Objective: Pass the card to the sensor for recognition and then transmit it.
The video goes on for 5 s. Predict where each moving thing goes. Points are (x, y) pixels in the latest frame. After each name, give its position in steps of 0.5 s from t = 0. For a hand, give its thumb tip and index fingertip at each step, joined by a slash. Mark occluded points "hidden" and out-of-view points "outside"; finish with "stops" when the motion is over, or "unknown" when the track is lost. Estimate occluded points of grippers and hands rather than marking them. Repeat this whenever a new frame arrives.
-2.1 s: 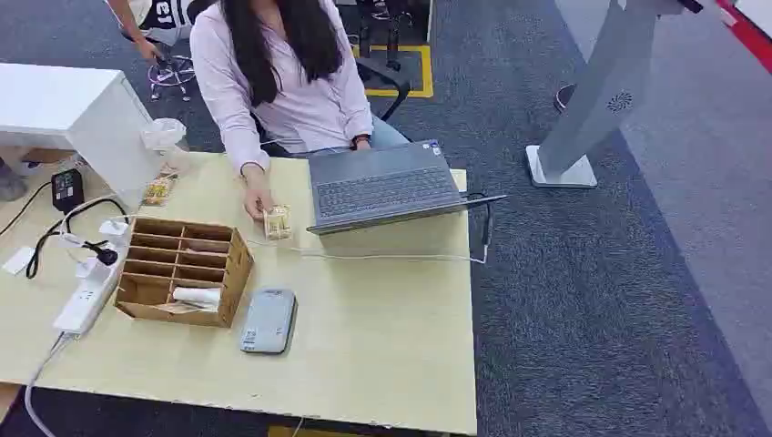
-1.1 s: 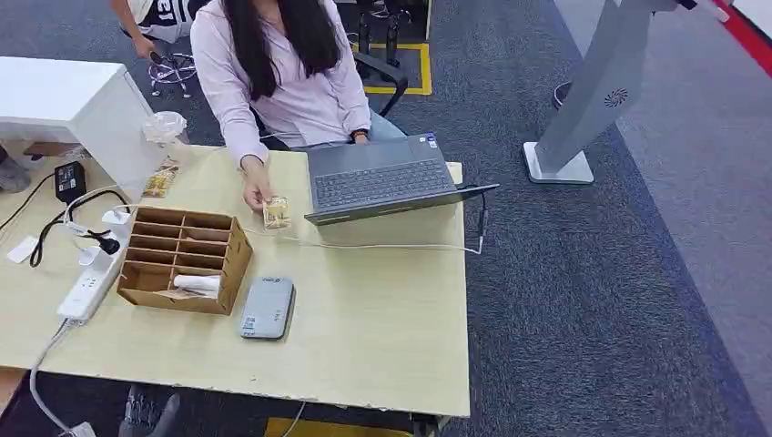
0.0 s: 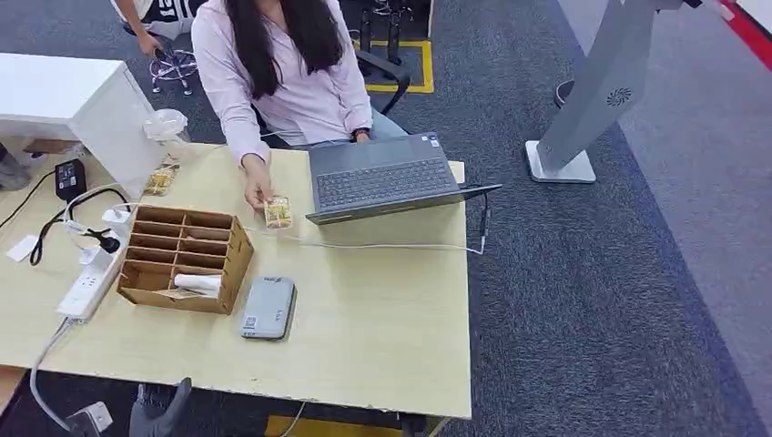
small yellow printed card: (277, 212) (277, 212) (277, 212) (277, 212) (275, 208) (269, 197) (259, 176) (268, 132) (285, 120) (296, 133) (293, 127)
gray robot hand: (187, 379)/(165, 385) (183, 381)/(162, 385) (188, 381)/(167, 385) (175, 398)/(154, 395) (135, 402)/(106, 389) (99, 347)/(44, 336) (139, 237)/(6, 208) (237, 171)/(179, 101) (301, 141)/(291, 48) (302, 146)/(301, 80) (298, 134)/(302, 108)
human hand on the left: (270, 199)/(262, 210) (270, 199)/(262, 210) (270, 199)/(262, 210) (270, 200)/(262, 210) (268, 198)/(263, 207) (264, 191)/(265, 201) (256, 174)/(265, 185) (260, 129)/(265, 139) (271, 112)/(271, 122) (276, 123)/(275, 132) (272, 122)/(272, 132)

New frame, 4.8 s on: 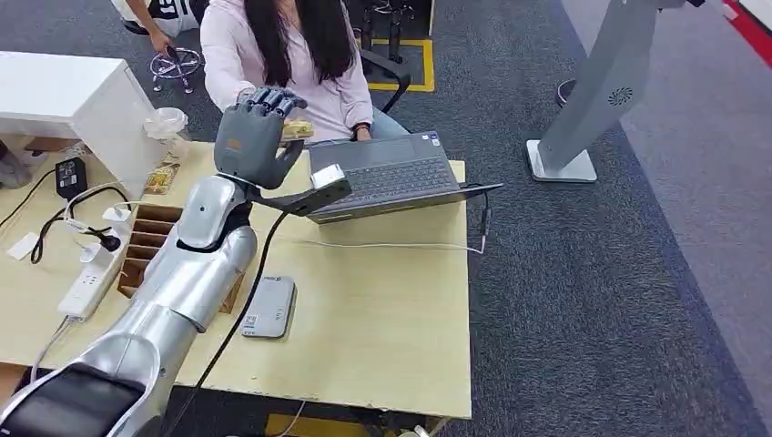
small yellow printed card: (294, 130) (296, 129) (307, 170) (304, 239) (302, 275) (283, 286) (264, 298) (255, 303) (258, 297) (259, 265) (259, 203)
gray robot hand: (299, 141)/(304, 104) (302, 133)/(306, 121) (315, 176)/(319, 165) (313, 242)/(317, 232) (311, 278)/(315, 268) (291, 291)/(295, 281) (271, 303)/(275, 294) (262, 308)/(266, 299) (265, 302)/(269, 293) (266, 270)/(271, 262) (265, 218)/(267, 198)
human hand on the left: (273, 122)/(273, 132) (274, 135)/(273, 146) (280, 178)/(284, 186) (284, 193)/(291, 197) (287, 193)/(294, 197) (288, 194)/(295, 197) (288, 194)/(295, 197) (288, 194)/(295, 197) (286, 194)/(294, 196) (282, 191)/(294, 195) (274, 164)/(283, 170)

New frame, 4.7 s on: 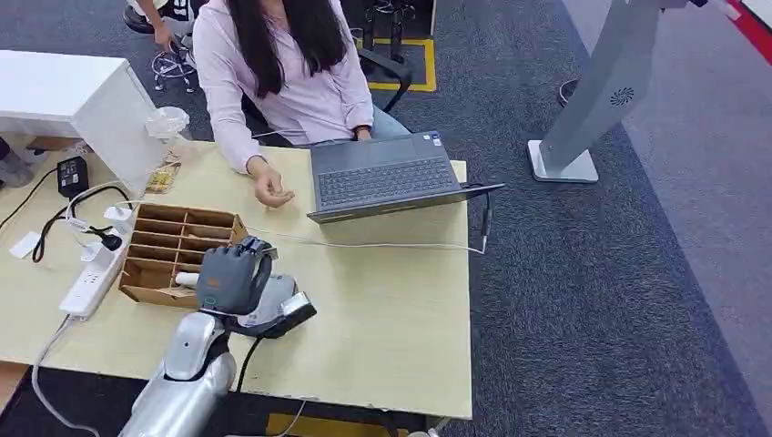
small yellow printed card: (259, 250) (259, 180) (259, 111) (293, 159) (292, 195) (296, 203) stops
gray robot hand: (267, 256)/(271, 247) (265, 198)/(264, 173) (263, 141)/(257, 99) (270, 154)/(255, 72) (269, 199)/(253, 126) (259, 266)/(248, 201) (255, 294)/(253, 230) (257, 323)/(261, 263) (230, 325)/(226, 262) (206, 315)/(198, 251) (195, 310)/(184, 246)
human hand on the left: (280, 190)/(293, 194) (271, 151)/(278, 158) (262, 112)/(264, 121) (281, 159)/(288, 165) (278, 191)/(280, 202) (284, 197)/(284, 210) stops

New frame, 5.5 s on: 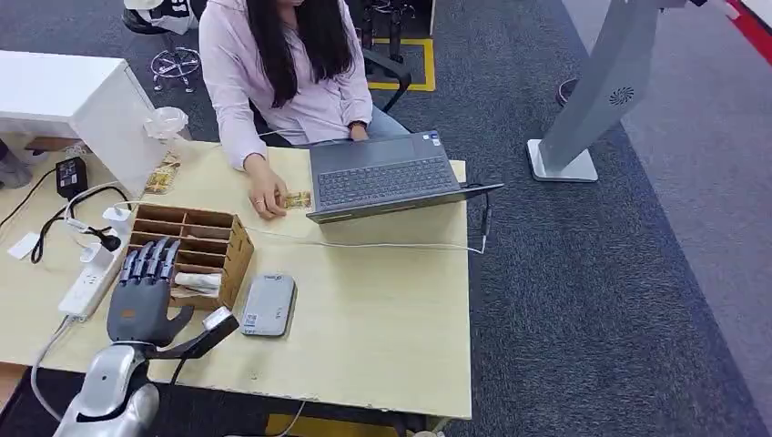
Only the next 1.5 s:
gray robot hand: (189, 307)/(177, 241) (188, 308)/(176, 244) (177, 291)/(181, 280) (176, 291)/(179, 279)

